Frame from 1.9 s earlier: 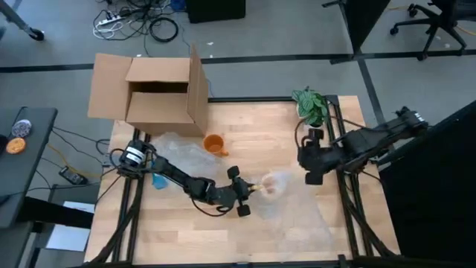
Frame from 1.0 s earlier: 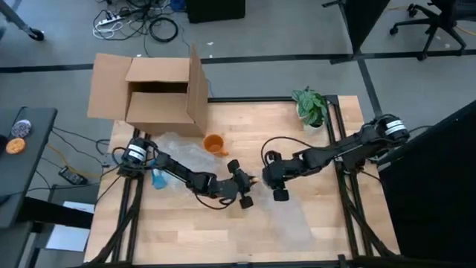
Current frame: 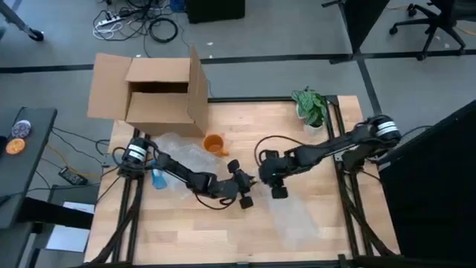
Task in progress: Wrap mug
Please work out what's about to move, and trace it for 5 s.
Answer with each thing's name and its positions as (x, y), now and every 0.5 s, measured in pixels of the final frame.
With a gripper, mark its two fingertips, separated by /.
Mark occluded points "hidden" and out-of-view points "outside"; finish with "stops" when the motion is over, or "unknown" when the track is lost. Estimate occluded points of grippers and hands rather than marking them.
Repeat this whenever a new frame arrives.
clear bubble wrap sheet: (286, 206) (286, 206) (286, 206) (286, 205) (286, 205) (286, 205) (286, 205) (286, 204) (286, 203) (285, 201) (282, 196)
right gripper: (269, 176)/(269, 179) (269, 177)/(269, 180) (269, 177)/(270, 180) (269, 177)/(270, 180) (268, 177)/(269, 180) (267, 177)/(268, 180) (268, 176)/(269, 179) (279, 180)/(282, 185) (296, 204)/(301, 212) (300, 225)/(306, 233) (298, 218)/(302, 223)

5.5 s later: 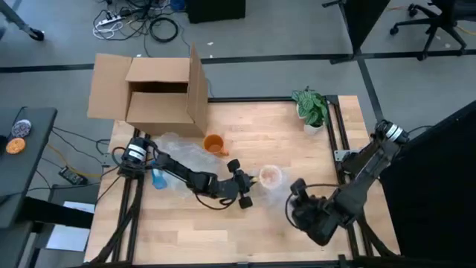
clear bubble wrap sheet: (280, 191) (273, 187) (270, 183) (272, 182) (272, 181) (271, 182) (273, 182) stops
left gripper: (256, 176)/(257, 182) (256, 176)/(258, 182) (258, 176)/(261, 182) (260, 178)/(264, 183) (262, 179)/(265, 183) (262, 178)/(266, 183) (261, 179)/(264, 183) (263, 176)/(267, 184) stops
right gripper: (295, 210)/(297, 213) (274, 188)/(276, 191) (269, 177)/(271, 180) (270, 176)/(272, 179) (272, 168)/(274, 172) (270, 173)/(271, 176) (271, 176)/(272, 179) stops

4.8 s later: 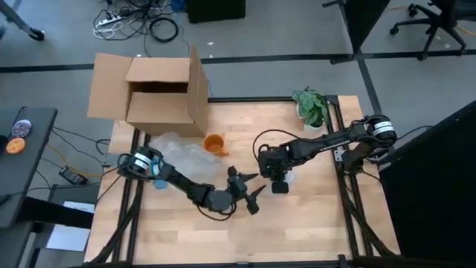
left gripper: (259, 174)/(267, 185) (263, 174)/(270, 185) (260, 172)/(267, 182) (259, 176)/(266, 187) (262, 175)/(269, 186) (264, 171)/(271, 182) (264, 170)/(271, 181) (264, 170)/(270, 182) (265, 170)/(270, 183) (258, 167)/(264, 179) (250, 162)/(257, 173)
right gripper: (272, 176)/(274, 179) (270, 177)/(272, 180) (269, 177)/(271, 180) (269, 177)/(271, 180) (269, 177)/(271, 180) (271, 175)/(272, 179) (273, 173)/(275, 178) (277, 171)/(278, 178) (280, 170)/(281, 179) (278, 169)/(279, 178) (275, 169)/(276, 177)

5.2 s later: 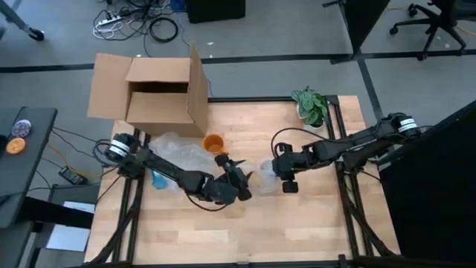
cream mug: (269, 180) (271, 180) (271, 180) (274, 181) (276, 182) stops
clear bubble wrap sheet: (267, 177) (270, 176) (271, 176) (275, 177) (277, 179) stops
left gripper: (247, 160)/(254, 171) (256, 165)/(260, 176) (259, 168)/(264, 180) (269, 168)/(275, 180) (270, 169)/(276, 183) (271, 169)/(274, 183) (271, 171)/(275, 184) (272, 171)/(276, 184) (274, 167)/(278, 180) (275, 164)/(280, 176) (273, 167)/(277, 179)

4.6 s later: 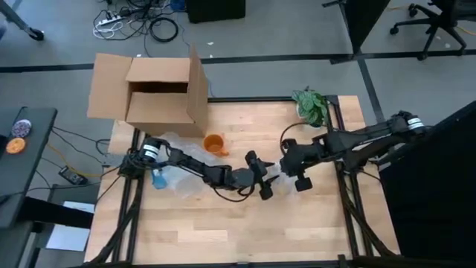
cream mug: (281, 182) (278, 182) (277, 184) (280, 183) (280, 183) (277, 182) (277, 181) (276, 180) (277, 179) (279, 173) (281, 171)
clear bubble wrap sheet: (282, 179) (278, 180) (278, 182) (280, 181) (280, 180) (277, 179) (276, 179) (275, 179) (276, 177) (278, 172) (281, 170)
left gripper: (275, 163)/(280, 176) (273, 167)/(276, 180) (276, 186)/(277, 200) (281, 169)/(284, 182) (279, 167)/(282, 180) (275, 172)/(278, 186) (267, 174)/(269, 188) (259, 176)/(261, 189) (256, 177)/(256, 190) (252, 168)/(255, 179) (249, 164)/(254, 175)
right gripper: (282, 167)/(284, 173) (275, 176)/(277, 180) (275, 179)/(277, 182) (278, 170)/(280, 174) (278, 170)/(280, 174) (274, 176)/(276, 179) (274, 176)/(275, 179) (273, 176)/(275, 179) (275, 168)/(276, 172) (277, 164)/(278, 169) (280, 154)/(284, 162)

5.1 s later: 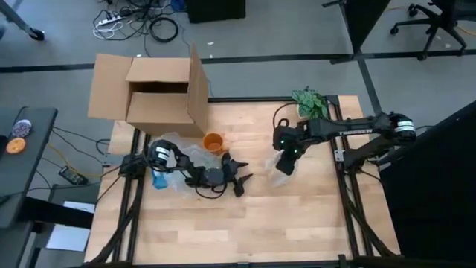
right gripper: (281, 152)/(285, 160) (280, 163)/(283, 168) (280, 159)/(287, 163) (283, 159)/(291, 164) (286, 160)/(294, 165) (285, 164)/(293, 170) (283, 166)/(292, 171) (281, 166)/(291, 170) (286, 162)/(296, 166) stops

